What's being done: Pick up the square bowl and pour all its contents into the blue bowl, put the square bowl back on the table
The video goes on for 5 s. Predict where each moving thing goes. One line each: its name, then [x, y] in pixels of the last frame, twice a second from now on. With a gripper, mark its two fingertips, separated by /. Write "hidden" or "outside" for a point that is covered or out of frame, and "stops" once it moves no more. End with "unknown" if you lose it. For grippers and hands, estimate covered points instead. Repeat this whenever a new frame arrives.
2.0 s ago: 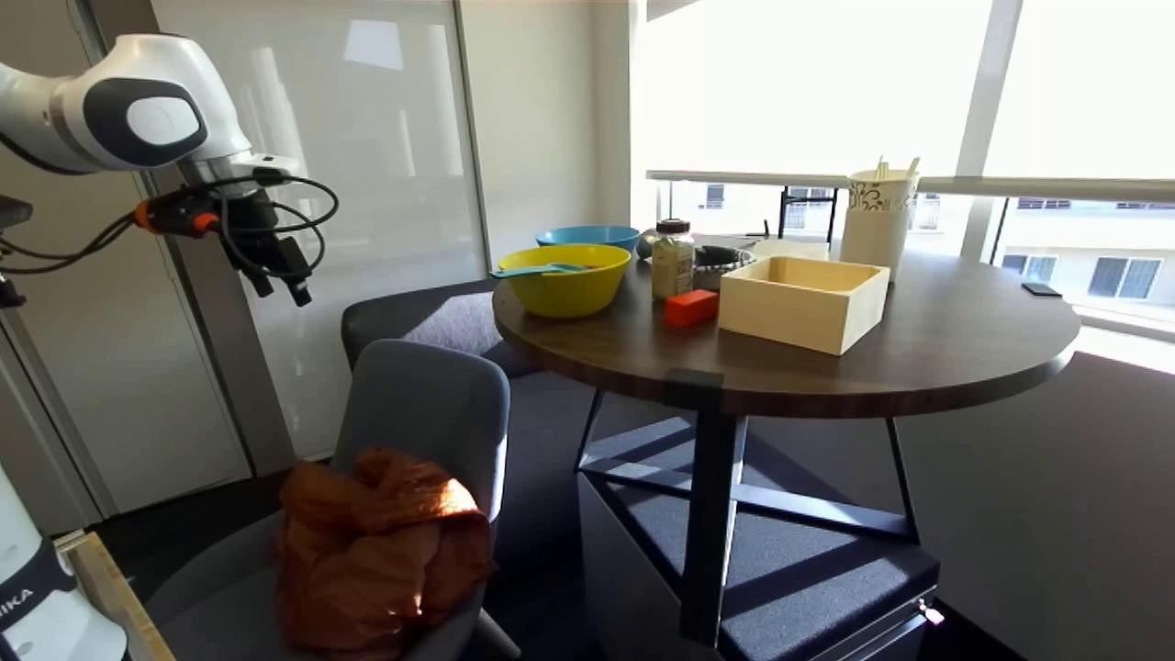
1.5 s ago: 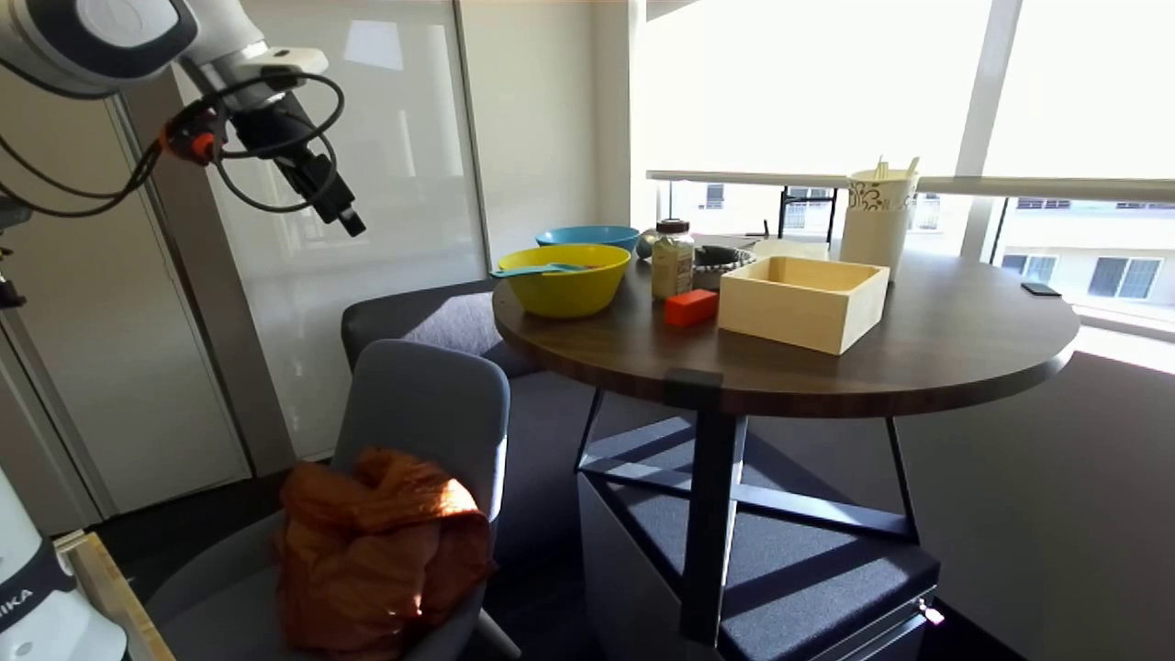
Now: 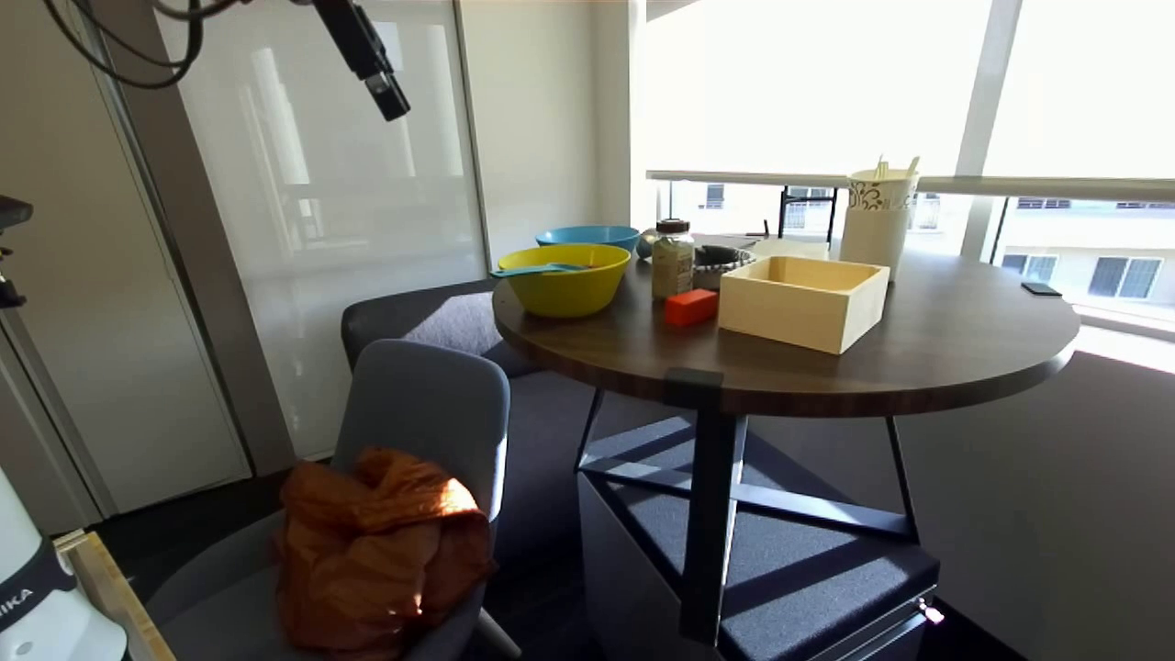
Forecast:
gripper: [399, 118]/[404, 115] [491, 77]/[491, 95] [481, 71]/[484, 89] [540, 85]/[564, 103] [613, 138]/[649, 153] [619, 130]/[656, 147] [634, 194]/[682, 191] [667, 221]/[723, 218] [742, 258]/[788, 236] [779, 314]/[820, 286] [778, 326]/[810, 302]

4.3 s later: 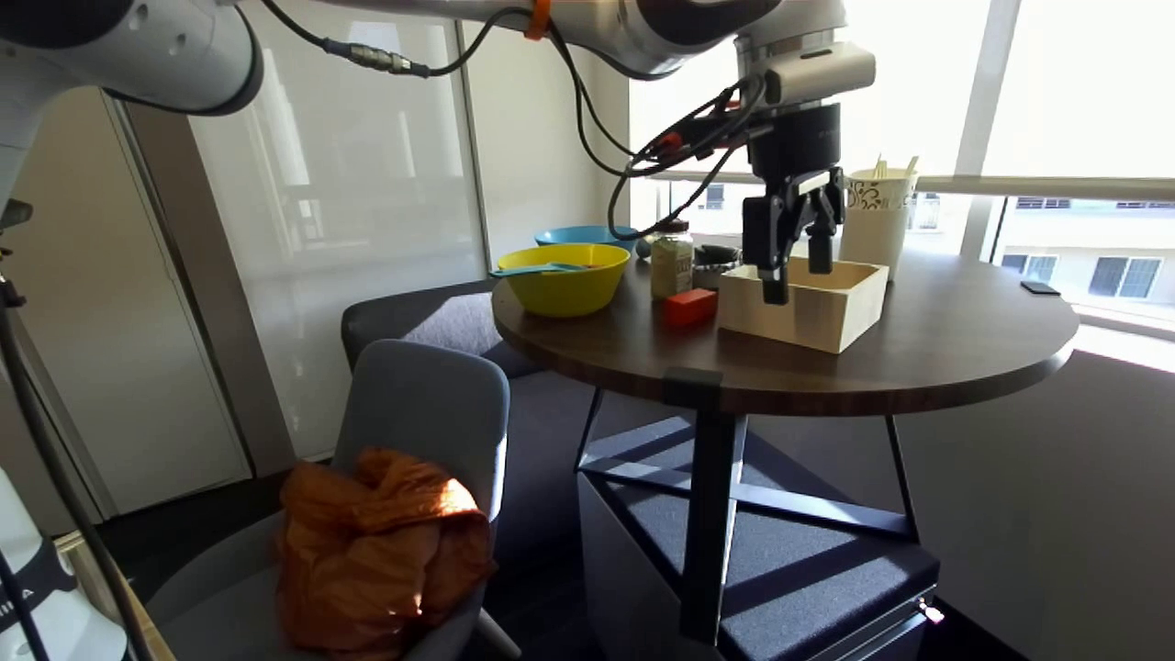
square wooden bowl: [802, 301] [802, 301] [802, 301] [802, 303] [802, 295] [819, 204] [777, 100] [743, 59] [717, 41] [681, 29] [640, 19]
gripper: [776, 303]/[818, 275] [779, 319]/[819, 291] [775, 334]/[795, 320] [792, 332]/[799, 326] [795, 323]/[798, 321] [826, 234]/[828, 232] [792, 90]/[793, 89] [770, 47]/[770, 46] [754, 28]/[753, 27] [647, 41]/[645, 41] [616, 13]/[613, 14]

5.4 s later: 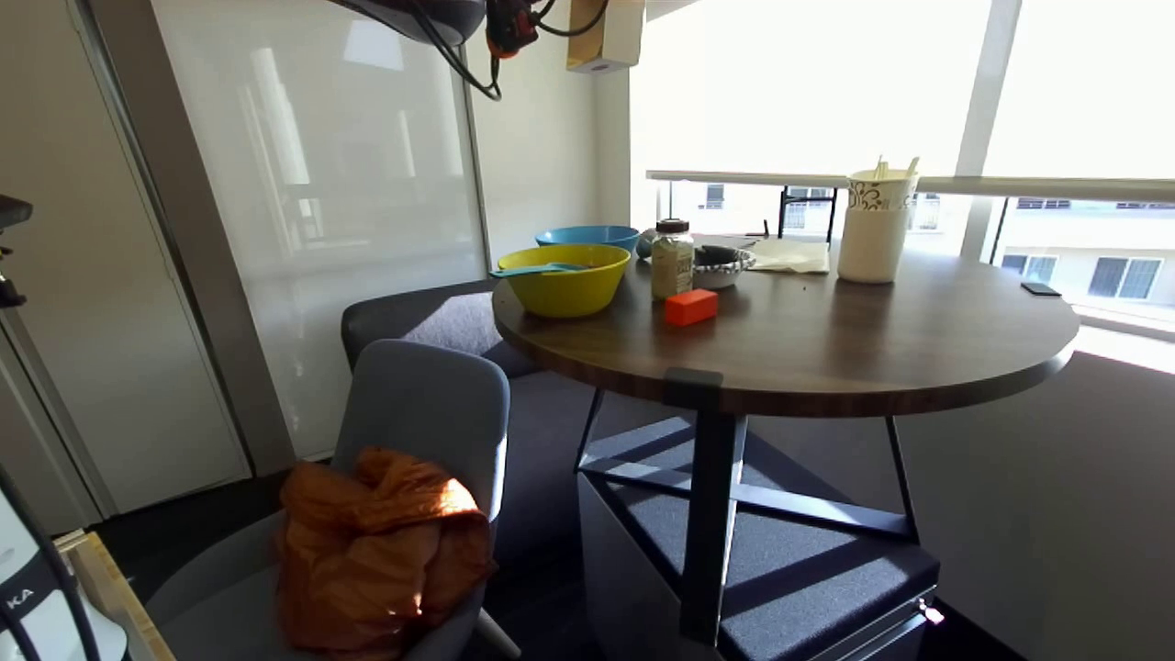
square wooden bowl: [608, 11] [624, 5] [619, 29] [608, 43] [599, 75] [574, 77] [594, 77] [618, 77] [670, 68] [686, 48] [695, 30]
gripper: outside outside outside [612, 3]/[611, 5] [597, 38]/[597, 40] [568, 37]/[567, 40] [560, 42]/[561, 46] [543, 34]/[544, 37] [655, 10]/[656, 14] outside outside

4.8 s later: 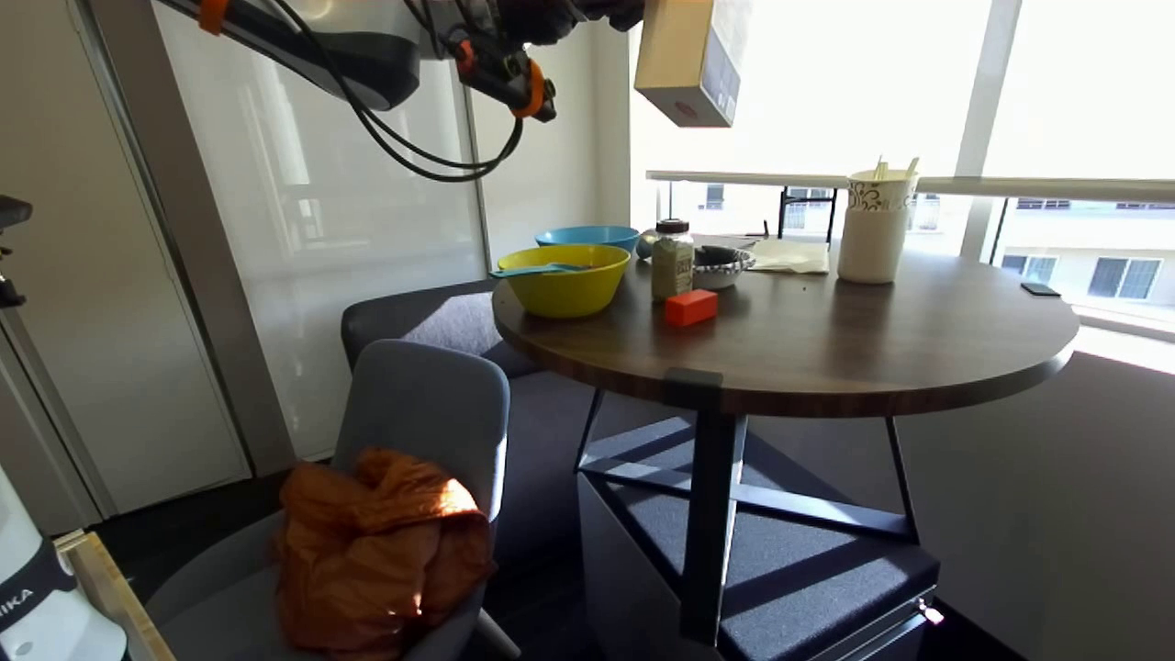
square wooden bowl: [696, 37] [694, 21] [708, 33] [799, 86] [772, 169] [763, 225] [773, 268] [816, 280] [819, 294] [819, 308] [819, 312]
gripper: outside outside [693, 13]/[695, 14] [831, 49]/[833, 49] [745, 196]/[749, 194] [733, 226]/[737, 224] [737, 289]/[742, 288] [777, 304]/[781, 303] [779, 298]/[784, 297] [777, 322]/[782, 322] [777, 265]/[817, 260]

